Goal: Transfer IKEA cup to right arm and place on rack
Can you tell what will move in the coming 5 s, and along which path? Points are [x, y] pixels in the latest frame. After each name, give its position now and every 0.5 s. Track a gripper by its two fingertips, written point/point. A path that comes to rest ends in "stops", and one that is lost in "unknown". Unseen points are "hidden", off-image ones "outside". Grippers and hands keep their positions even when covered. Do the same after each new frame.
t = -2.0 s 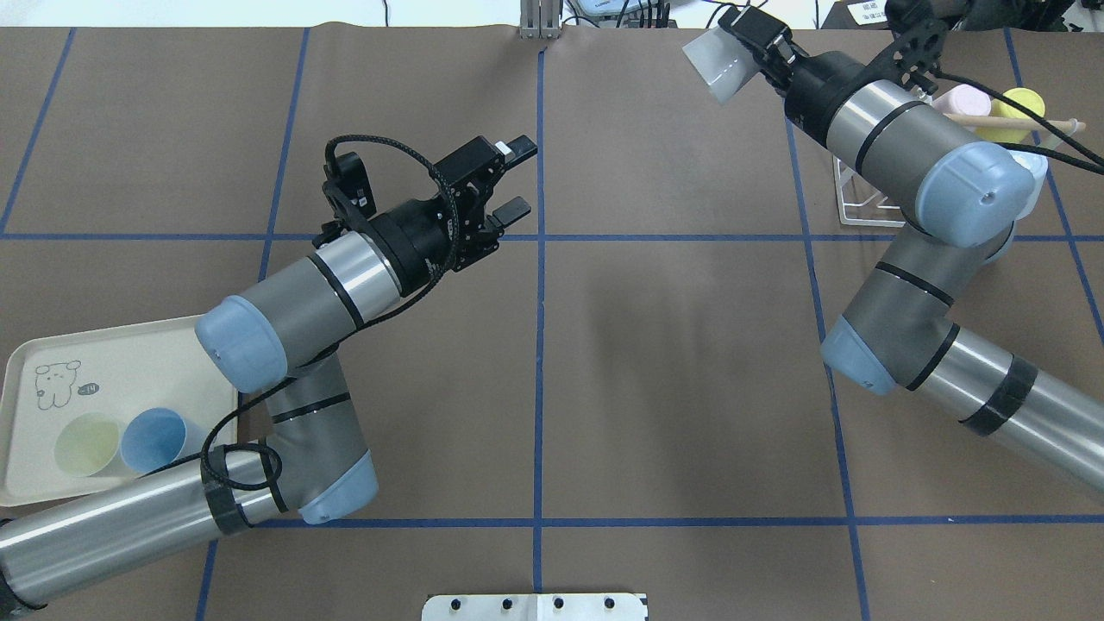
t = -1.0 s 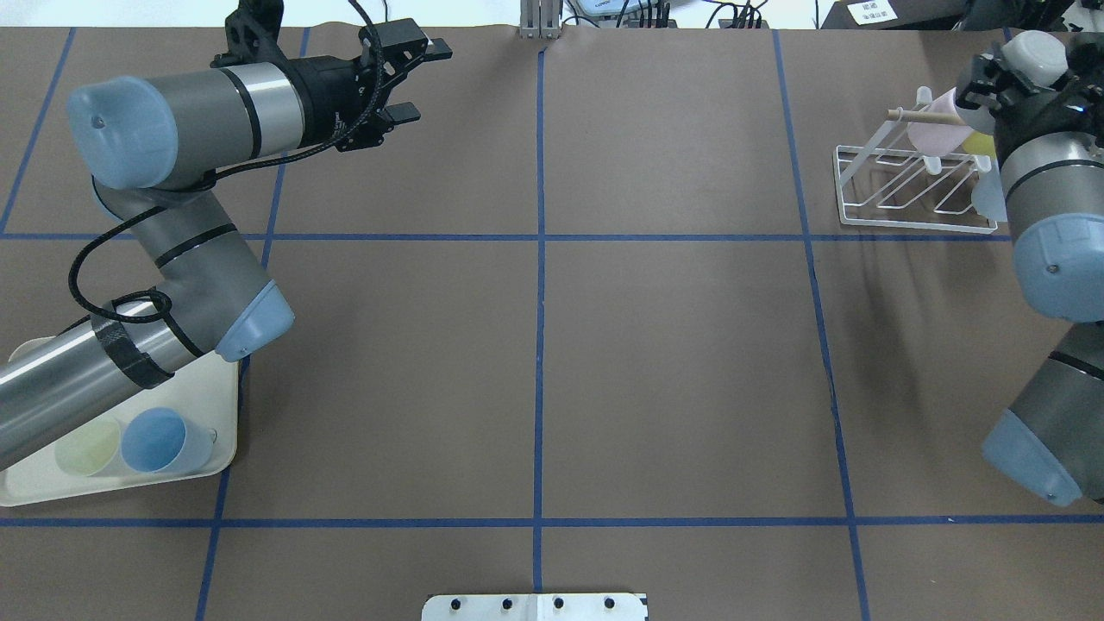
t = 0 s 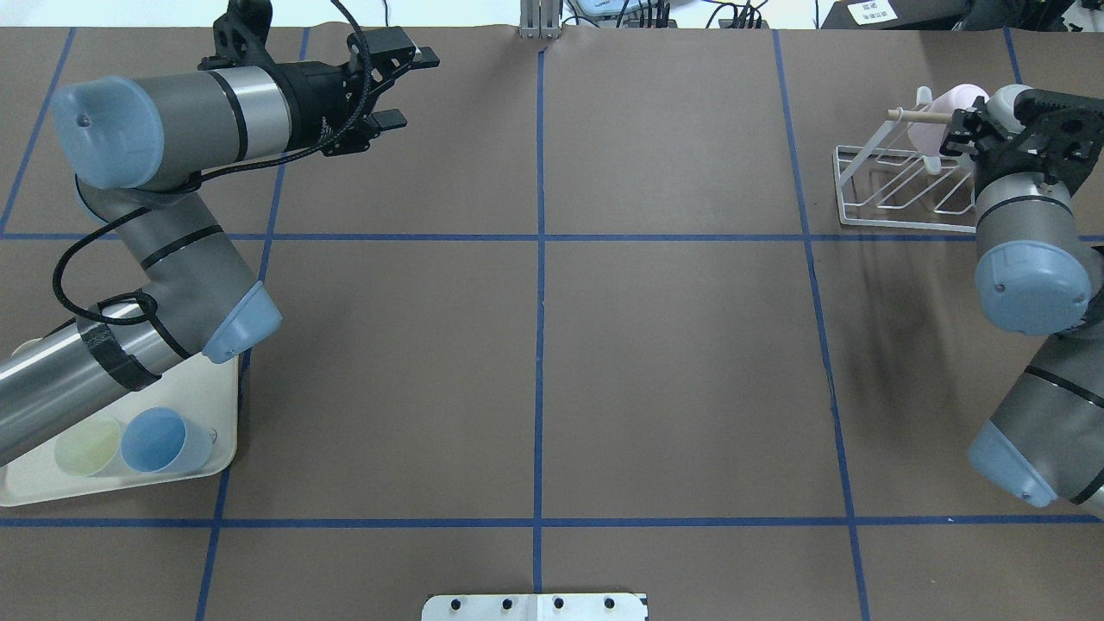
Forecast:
grey cup: [1011, 114] [1000, 126] [997, 135] [992, 141] [978, 139] [972, 137] [972, 138] [973, 140] [953, 173] stops
robot's right gripper: [979, 104]/[1038, 114] [968, 118]/[1025, 127] [972, 125]/[1029, 134] [969, 130]/[1025, 138] [955, 127]/[1011, 136] [947, 123]/[1003, 131] [948, 126]/[1004, 135] [949, 129]/[1004, 137] [945, 131]/[1007, 140] [935, 128]/[1012, 139] [960, 80]/[1041, 93]

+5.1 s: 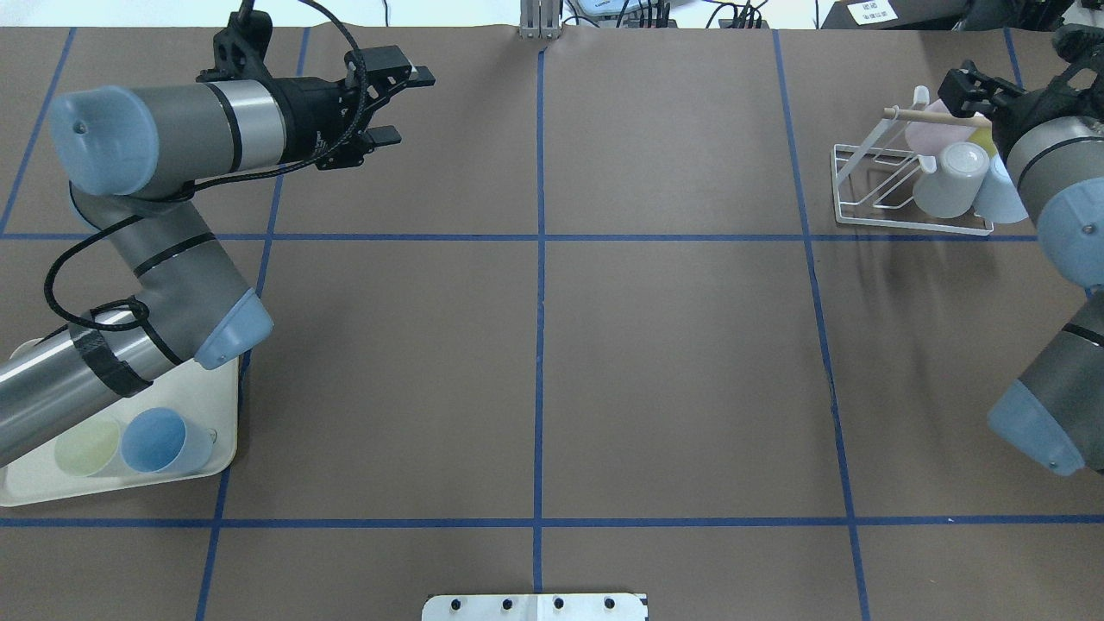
cream cup: [97, 445] [97, 445] [97, 445] [97, 445] [97, 445] [97, 445] [97, 445] [97, 445] [89, 440] [76, 433] [134, 310]
robot's left gripper: [397, 131]/[428, 79] [276, 115]/[312, 70] [106, 175]/[146, 142] [42, 298]/[91, 279] [17, 393]/[76, 383] [17, 439]/[77, 433] [33, 448]/[76, 443] [45, 450]/[83, 446] [66, 448]/[83, 446] [50, 437]/[52, 437] [43, 335]/[45, 335]
robot's right gripper: [964, 71]/[1045, 86] [921, 70]/[994, 89] [820, 81]/[877, 117] [762, 82]/[815, 128] [739, 100]/[792, 145] stops

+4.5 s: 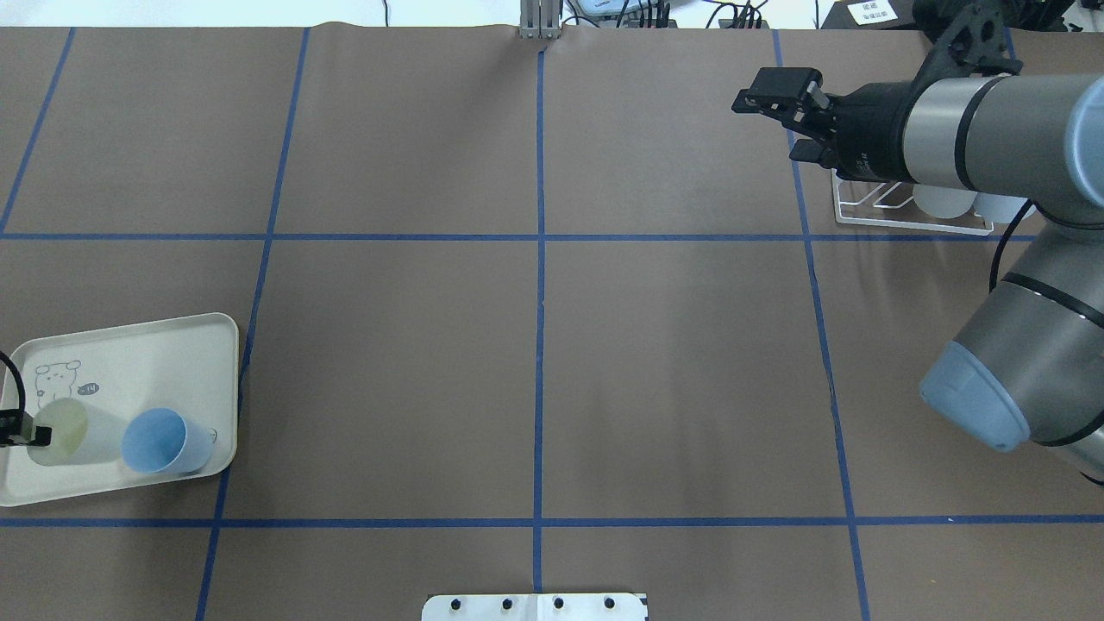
cream cup: [76, 433] [136, 306] [197, 180] [304, 113] [398, 83] [488, 95] [537, 113] [572, 120] [600, 127] [617, 138] [623, 148]
robot's left gripper: [48, 435]/[49, 435] [46, 329]/[47, 329] [160, 199]/[161, 198] [277, 135]/[278, 133] [378, 116]/[379, 114] [478, 133]/[478, 132] [530, 152]/[529, 150] [565, 163]/[564, 161] [594, 167]/[593, 166] [613, 177]/[613, 175] [619, 186]/[618, 183]
robot's right gripper: [738, 104]/[790, 149] [736, 105]/[788, 149] [731, 108]/[780, 153] [715, 98]/[751, 155] [680, 88]/[705, 154] [649, 78]/[671, 149] [630, 90]/[647, 160] [625, 91]/[642, 162] [622, 91]/[638, 162] [621, 91]/[638, 162] [618, 96]/[632, 151]

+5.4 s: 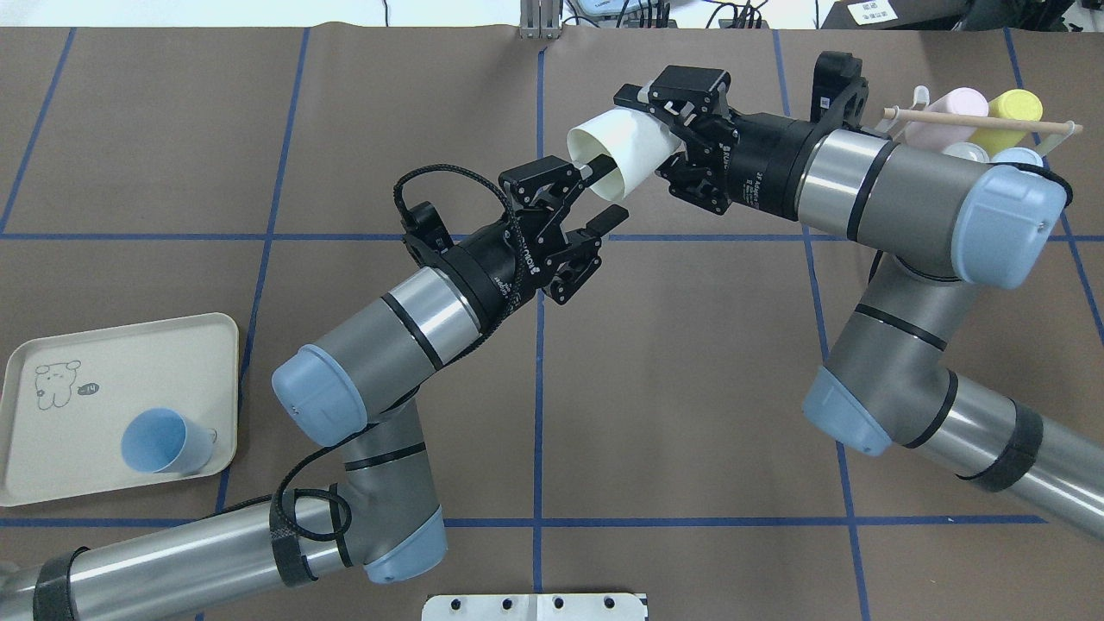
cream cup: [623, 148] [649, 121] [705, 81] [774, 56] [842, 32] [887, 26] [907, 40] [916, 56] [916, 67] [911, 81] [909, 89]
robot's left gripper: [621, 204]/[611, 163] [607, 207]/[589, 132] [576, 180]/[567, 110] [519, 150]/[531, 86] [473, 133]/[510, 77] [442, 129]/[491, 77] [440, 132]/[490, 81] [439, 137]/[487, 86] [433, 144]/[481, 94] [427, 151]/[474, 103] [428, 153]/[476, 105]
robot's right gripper: [620, 96]/[632, 147] [641, 71]/[655, 119] [705, 28]/[724, 71] outside/[815, 22] outside outside outside [916, 13]/[970, 17] [913, 31]/[966, 35] [903, 47]/[956, 51] [899, 56]/[951, 60]

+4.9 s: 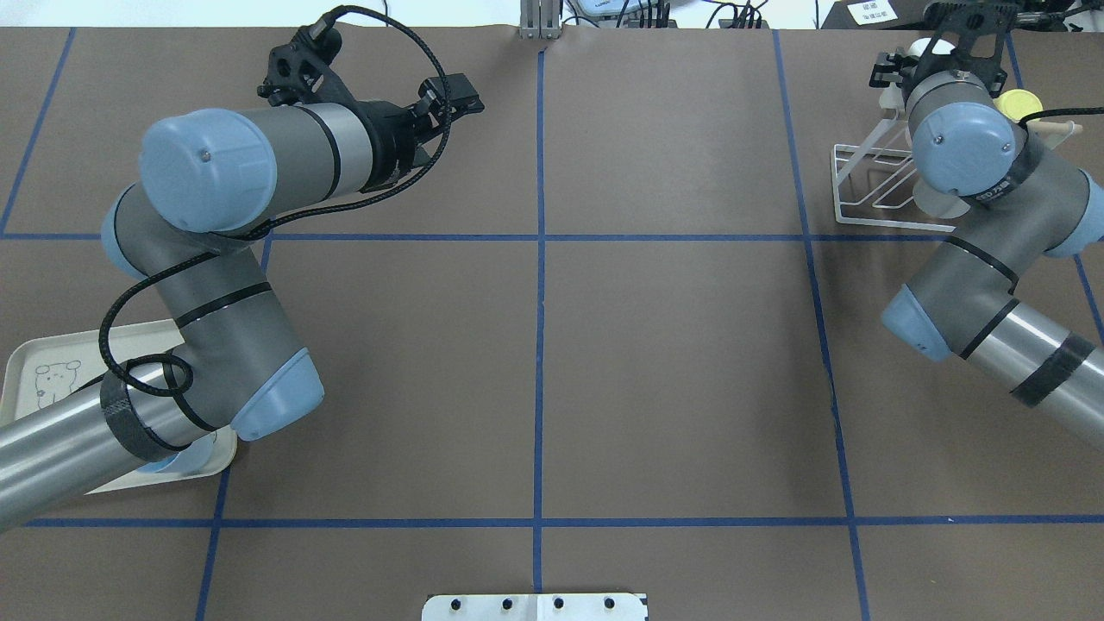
cream cup: [909, 86] [906, 111] stops
robot's left gripper: [428, 153]/[476, 105] [429, 151]/[477, 102] [429, 143]/[477, 94] [374, 110]/[420, 55] [217, 103]/[266, 52] [63, 195]/[123, 162] [16, 305]/[85, 284] [66, 391]/[136, 378] [85, 432]/[155, 424] [88, 451]/[153, 445] [103, 453]/[151, 449]
robot's right gripper: [899, 56]/[951, 59] [886, 57]/[956, 62] [868, 40]/[941, 44] outside/[913, 5] outside/[849, 6] outside/[756, 26] [644, 7]/[697, 66] [624, 31]/[678, 88] [621, 38]/[674, 94] [618, 44]/[672, 99] [618, 49]/[672, 103]

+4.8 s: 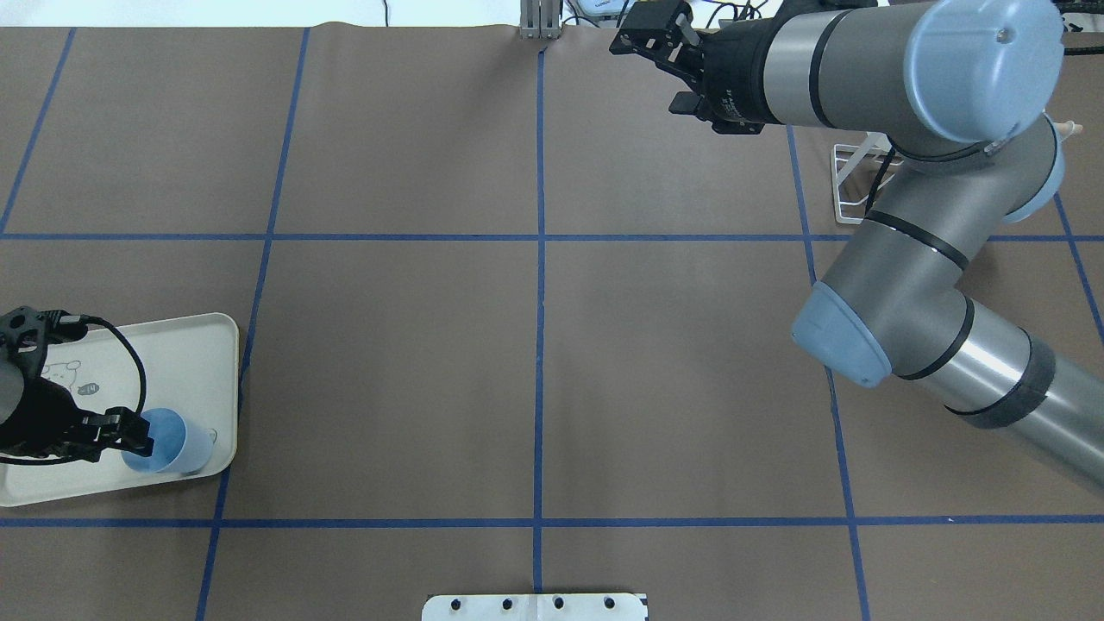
blue cup: [166, 442] [166, 442] [165, 443] [123, 363] [179, 239] [251, 131] [317, 70] [382, 71] [452, 87] [502, 95] [542, 96]
robot's left gripper: [97, 453]/[152, 447] [110, 454]/[150, 450] [132, 449]/[134, 449] [87, 376]/[89, 376] [135, 250]/[136, 249] [239, 151]/[240, 150] [304, 102]/[304, 101] [389, 107]/[389, 105] [450, 132]/[450, 130] [506, 143]/[505, 142] [545, 138]/[545, 136]
robot's right gripper: [617, 47]/[671, 102] [620, 52]/[673, 106] [618, 59]/[672, 112] [615, 64]/[669, 116] [615, 58]/[666, 113] [615, 48]/[659, 110] [612, 23]/[642, 98] [614, 14]/[634, 94] [619, 15]/[633, 96] [619, 31]/[632, 109] [605, 51]/[620, 127]

